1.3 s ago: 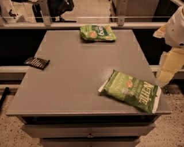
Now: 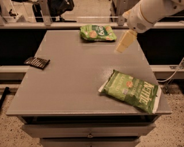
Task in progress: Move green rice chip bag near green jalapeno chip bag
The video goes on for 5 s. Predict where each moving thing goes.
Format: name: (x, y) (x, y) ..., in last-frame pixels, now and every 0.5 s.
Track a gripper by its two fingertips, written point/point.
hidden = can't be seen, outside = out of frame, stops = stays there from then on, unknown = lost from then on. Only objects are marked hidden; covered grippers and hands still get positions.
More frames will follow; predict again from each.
green rice chip bag: (98, 33) (98, 33) (98, 33) (98, 33) (97, 33) (97, 33) (96, 32) (99, 30) (109, 32) (124, 38) (129, 46)
robot gripper: (116, 53)/(117, 47) (105, 46)/(106, 40) (93, 39)/(95, 34) (90, 40)/(92, 33) (89, 40)/(91, 33) (89, 39)/(90, 34) (90, 37)/(91, 33) (94, 34)/(94, 31) (105, 35)/(105, 32) (120, 40)/(119, 37) (125, 48)/(124, 45)

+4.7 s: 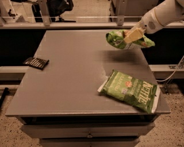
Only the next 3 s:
green rice chip bag: (129, 40) (129, 50) (122, 57) (116, 60) (114, 61) (112, 65) (110, 69)
robot gripper: (125, 42)/(124, 38) (125, 52)/(124, 48) (118, 59)/(117, 56) (112, 62)/(112, 58) (110, 63)/(110, 60) (115, 65)/(114, 60) (119, 66)/(119, 61)

